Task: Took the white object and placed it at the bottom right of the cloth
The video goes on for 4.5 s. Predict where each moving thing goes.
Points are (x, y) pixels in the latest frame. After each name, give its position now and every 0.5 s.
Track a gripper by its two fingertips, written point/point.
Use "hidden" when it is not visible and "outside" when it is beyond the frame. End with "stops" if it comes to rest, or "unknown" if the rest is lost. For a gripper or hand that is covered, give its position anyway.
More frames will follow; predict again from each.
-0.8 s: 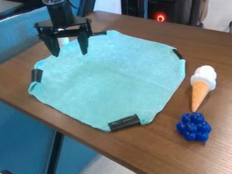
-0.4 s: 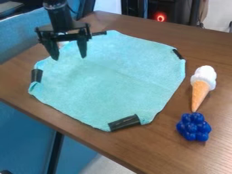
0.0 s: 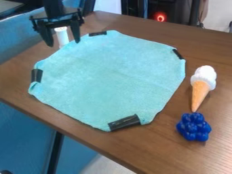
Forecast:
white cylindrical shaker: (63, 37) (63, 37) (63, 37) (65, 36) (66, 35) (86, 29) (99, 50) (101, 70) (106, 81) (111, 89)
black robot gripper: (51, 46)/(78, 43) (50, 39)/(75, 35) (51, 35)/(73, 31) (55, 34)/(73, 30) (58, 33)/(72, 29) (76, 26)/(94, 23) (88, 45)/(107, 44) (89, 66)/(111, 66) (95, 77)/(119, 79) (99, 87)/(125, 89)

